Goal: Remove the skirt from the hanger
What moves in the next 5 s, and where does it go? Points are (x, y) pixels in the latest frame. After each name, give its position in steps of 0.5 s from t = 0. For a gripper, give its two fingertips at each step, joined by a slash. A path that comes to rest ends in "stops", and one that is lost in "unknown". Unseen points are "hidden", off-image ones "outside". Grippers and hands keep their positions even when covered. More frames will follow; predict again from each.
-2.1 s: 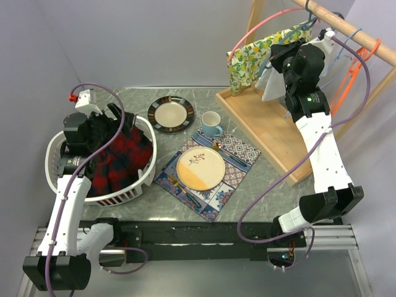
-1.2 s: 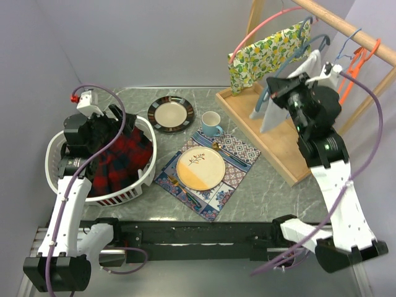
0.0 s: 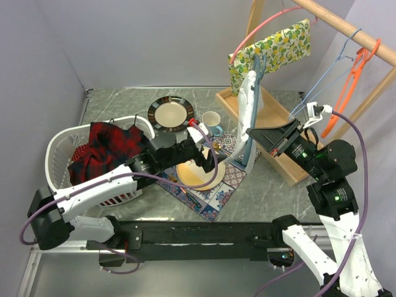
white cloth: (248, 116) (243, 116) (243, 115) (244, 113) (235, 111) (187, 113) (124, 123) (113, 136) (116, 144) (114, 151) (112, 153)
grey-blue plastic hanger: (254, 109) (252, 111) (254, 111) (254, 113) (258, 113) (260, 112) (262, 112) (265, 112) (267, 113) (269, 115) (270, 115)
robot's left gripper: (214, 135)/(227, 155) (227, 135)/(236, 159) (228, 136)/(237, 159) (229, 138)/(229, 138) (196, 96)/(196, 96) (131, 73)/(131, 73) (77, 86)/(77, 86) (91, 114)/(91, 114) (70, 138)/(95, 129) (101, 113)/(125, 107) (102, 151)/(117, 137)
robot's right gripper: (247, 127)/(247, 127) (246, 130)/(246, 130) (248, 130)/(248, 130) (248, 132)/(248, 132) (250, 133)/(250, 133) (252, 133)/(252, 133) (253, 133)/(253, 133) (254, 134)/(254, 134) (256, 136)/(256, 136) stops

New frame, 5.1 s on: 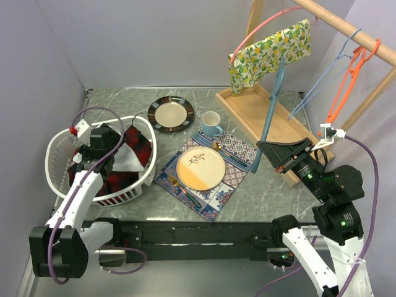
grey-blue plastic hanger: (270, 115) (271, 115) (277, 93) (285, 69) (291, 49) (295, 46) (296, 48) (300, 48) (306, 46) (308, 46) (309, 46)
robot's left gripper: (101, 151)/(116, 136) (93, 154)/(102, 134) (85, 130)/(99, 111) (113, 117)/(135, 113) (117, 122)/(139, 119) stops
robot's right gripper: (258, 139)/(258, 139) (259, 138)/(259, 138) (261, 122)/(261, 122) (264, 82)/(264, 82) (267, 50)/(267, 50) (280, 46)/(280, 46) (279, 46)/(279, 53) (280, 63)/(285, 74) (259, 66)/(267, 72) (244, 49)/(254, 57) (231, 43)/(241, 51)

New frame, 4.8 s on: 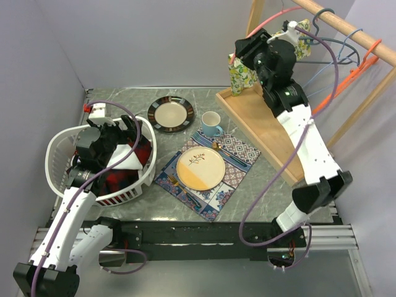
lemon-print skirt: (267, 54) (267, 54) (268, 54) (269, 55) (269, 55) (270, 56) (269, 56) (270, 56) (271, 57) (272, 57) (275, 58)
pink hanger: (272, 30) (272, 30) (272, 30) (273, 29) (275, 27) (276, 26) (277, 26) (277, 26) (277, 26) (278, 25) (281, 26)
robot's right gripper: (236, 40)/(246, 48) (229, 45)/(241, 53) (230, 44)/(239, 50) (229, 46)/(235, 50) (229, 43)/(236, 47) (226, 41)/(235, 48) (234, 30)/(242, 39) (232, 31)/(240, 40) (232, 29)/(240, 38) (232, 30)/(236, 33) (234, 29)/(234, 29)

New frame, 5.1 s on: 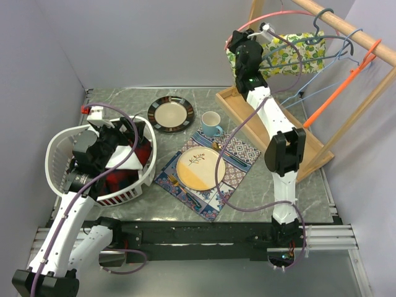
grey-blue plastic hanger: (307, 48) (309, 48) (309, 47) (305, 51) (302, 56) (308, 56) stops
lemon-print skirt: (276, 58) (278, 61) (272, 62) (259, 67) (244, 81) (236, 99) (233, 106) (228, 112) (217, 116) (187, 114) (143, 123)
pink hanger: (282, 26) (284, 25) (278, 28) (265, 36) (252, 52) (243, 69) (244, 77) (246, 82) (244, 85) (214, 94) (172, 119)
robot's left gripper: (122, 121)/(143, 121) (122, 120)/(143, 121) (122, 120)/(143, 120) (126, 121)/(147, 123) (143, 116)/(160, 124) (184, 114)/(196, 132) (196, 115)/(206, 129) (191, 120)/(191, 120) (170, 127)/(170, 127) (135, 119)/(135, 119) (80, 108)/(80, 108)
robot's right gripper: (235, 31)/(235, 31) (239, 28)/(239, 28) (235, 33)/(235, 33) (218, 50)/(218, 50) (213, 70)/(213, 70) (211, 89)/(211, 89) (216, 99)/(216, 99) (222, 100)/(222, 100) (222, 97)/(222, 97) (223, 93)/(223, 93) (247, 78)/(247, 78)

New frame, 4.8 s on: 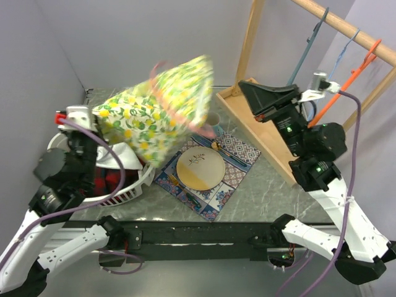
lemon-print skirt: (158, 110) (119, 143) (119, 149) (121, 151) (121, 151) (112, 147) (73, 153) (75, 153) (108, 157) stops
pink hanger: (175, 108) (166, 135) (167, 137) (167, 137) (167, 137) (169, 131) (165, 111) (177, 100) (202, 99) (206, 102) (209, 101)
robot's left gripper: (94, 108)/(94, 108) (78, 108)/(78, 108) (86, 112)/(86, 112) (89, 114)/(89, 114) (89, 114)/(89, 114) (69, 102)/(69, 102) (17, 92)/(17, 92) (94, 96)/(94, 96) (103, 138)/(103, 138) (103, 155)/(113, 143) (83, 140)/(98, 122)
robot's right gripper: (241, 80)/(241, 80) (223, 83)/(225, 82) (176, 135)/(187, 125) (174, 147)/(184, 134) (174, 152)/(182, 141) (178, 141)/(179, 141) (175, 126)/(176, 125) (195, 117)/(197, 115) (214, 127)/(216, 126) (217, 130)/(219, 129) (220, 127)/(222, 127)

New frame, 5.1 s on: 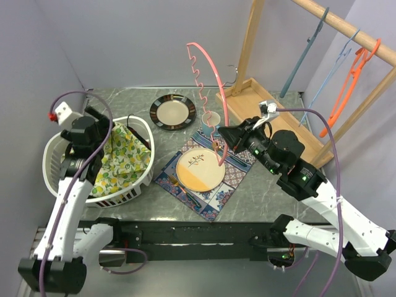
pink hanger: (210, 101) (213, 104) (225, 105) (240, 95) (244, 94) (242, 93) (241, 94) (230, 93) (228, 95) (230, 94) (239, 92)
robot's left gripper: (89, 130)/(104, 115) (113, 157)/(119, 148) (104, 119)/(115, 106) (167, 119)/(177, 126) (196, 116)/(209, 137) (220, 122)/(231, 141) (229, 131)/(230, 132) (224, 127)/(225, 127) (219, 128)/(220, 129) stops
robot's right gripper: (220, 127)/(222, 126) (222, 128)/(224, 128) (230, 127)/(232, 127) (240, 104)/(242, 106) (239, 104)/(240, 106) (237, 103)/(238, 105) (239, 108)/(240, 110) (232, 118)/(234, 119) (225, 121)/(229, 122) (218, 123)/(220, 122) (218, 114)/(218, 114)

